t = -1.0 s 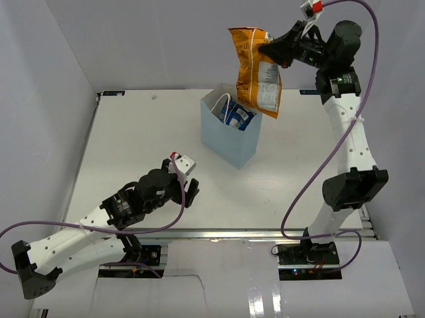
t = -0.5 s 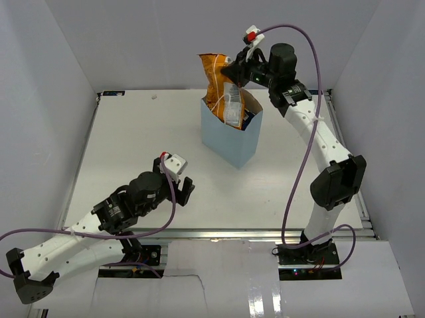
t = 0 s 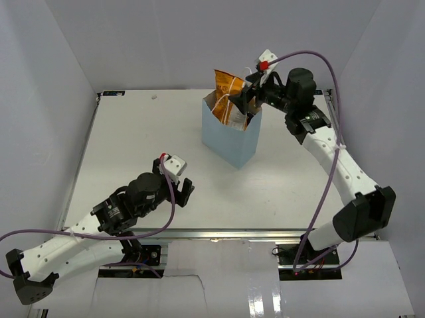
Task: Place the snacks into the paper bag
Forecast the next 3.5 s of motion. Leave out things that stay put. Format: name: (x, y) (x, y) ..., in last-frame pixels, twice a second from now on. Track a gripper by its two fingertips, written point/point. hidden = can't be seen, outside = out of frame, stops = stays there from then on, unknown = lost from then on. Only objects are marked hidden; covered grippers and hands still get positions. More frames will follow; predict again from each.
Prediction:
robot's right gripper: (229, 95)/(246, 78) (271, 148)/(291, 134) (278, 176)/(297, 164) (284, 170)/(306, 161) (288, 167)/(310, 160) (289, 168)/(311, 164) stops

